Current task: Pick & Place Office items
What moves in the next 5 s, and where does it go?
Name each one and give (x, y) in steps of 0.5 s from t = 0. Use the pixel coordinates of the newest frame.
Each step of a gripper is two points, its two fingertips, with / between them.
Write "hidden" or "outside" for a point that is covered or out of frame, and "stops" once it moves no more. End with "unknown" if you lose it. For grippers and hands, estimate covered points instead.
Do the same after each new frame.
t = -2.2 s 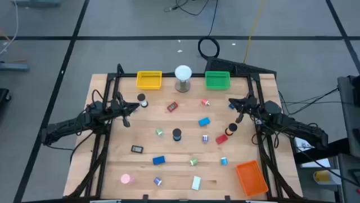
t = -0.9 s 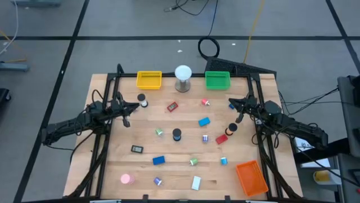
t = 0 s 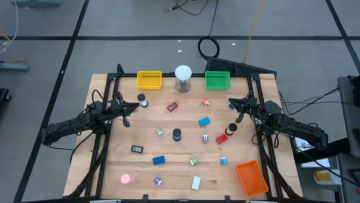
robot's left gripper: (140, 104)/(140, 105) (140, 104)/(140, 105) (140, 104)/(140, 105) (140, 104)/(140, 105) (138, 102)/(138, 103) (140, 98)/(140, 98) (137, 97)/(140, 99) (133, 95)/(142, 99) (135, 94)/(144, 99) stops
robot's right gripper: (227, 102)/(227, 102) (227, 102)/(227, 102) (227, 102)/(227, 102) (233, 95)/(233, 95) (229, 97)/(229, 97) (221, 95)/(221, 95) (221, 92)/(221, 92) (216, 94)/(216, 94) stops

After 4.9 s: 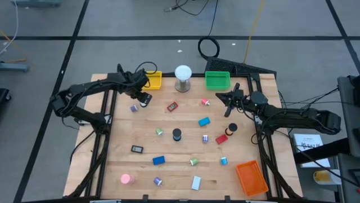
small white bottle with black cap: (143, 100) (142, 100) (142, 87) (141, 74) (143, 76) stops
robot's left gripper: (137, 95)/(144, 99) (136, 96)/(144, 101) (136, 96)/(142, 99) (135, 73)/(142, 75) (139, 74)/(145, 76) (138, 73)/(145, 76) (138, 71)/(145, 75) (141, 66)/(146, 70) (158, 89)/(159, 90) (161, 99)/(161, 100) (161, 100)/(161, 101)
robot's right gripper: (216, 94)/(216, 94) (216, 94)/(216, 94) (216, 94)/(216, 94) (216, 94)/(216, 94) (216, 94)/(216, 94) (215, 94)/(215, 94) (215, 94)/(215, 94) (216, 92)/(216, 92) (216, 90)/(216, 90) (212, 95)/(212, 95) (202, 98)/(202, 97)

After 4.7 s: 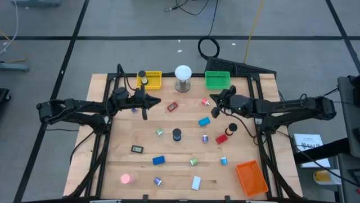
light blue rectangular eraser: (204, 121) (204, 121) (204, 121) (204, 121) (204, 121) (204, 121) (204, 121) hidden (214, 116) stops
robot's right gripper: (209, 95)/(209, 95) (201, 99)/(201, 99) (204, 106)/(204, 106) (206, 119)/(207, 119) (207, 121)/(208, 115) (204, 122)/(204, 112) (205, 125)/(204, 117) (205, 123)/(205, 119) (211, 116)/(214, 112) (215, 116)/(219, 112) (214, 118)/(220, 114)

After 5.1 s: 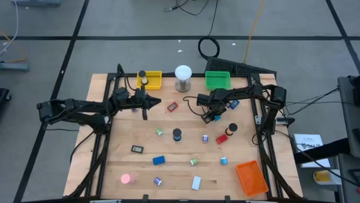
light blue rectangular eraser: (215, 117) (217, 118) (220, 129) (226, 151) hidden hidden hidden hidden hidden (243, 174) (243, 174)
robot's right gripper: (215, 118)/(219, 114) (215, 115)/(219, 112) (216, 128)/(221, 126) (229, 158)/(235, 156) (245, 173)/(251, 172) (246, 175)/(252, 174) (246, 175)/(252, 174) (243, 176)/(249, 174) (246, 181)/(250, 179) (237, 158)/(237, 158) (206, 128)/(206, 128)

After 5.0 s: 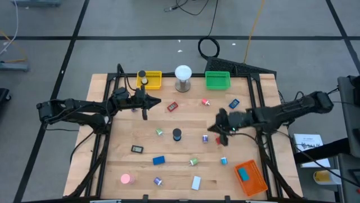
small pink and white stamp: (205, 102) (205, 102) (205, 102) (206, 102) (206, 102) (206, 101) hidden (216, 117) (216, 116) hidden hidden
robot's right gripper: (206, 128)/(206, 128) (202, 107)/(202, 106) (207, 105)/(211, 101) (206, 104)/(208, 101) (208, 103)/(209, 102) (208, 102)/(209, 102) (216, 111)/(217, 111) (222, 119)/(223, 118) (219, 117)/(222, 114) (217, 112)/(220, 105) (216, 118)/(218, 110)

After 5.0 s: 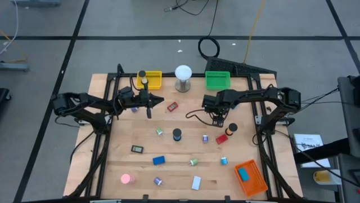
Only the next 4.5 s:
robot's right gripper: (216, 118)/(218, 110) (216, 119)/(217, 113) (215, 115)/(216, 112) (210, 82)/(214, 81) (210, 77)/(214, 76) (209, 75)/(213, 75) (209, 76)/(214, 76) (207, 74)/(212, 74) (210, 68)/(212, 67) (208, 74)/(208, 74)

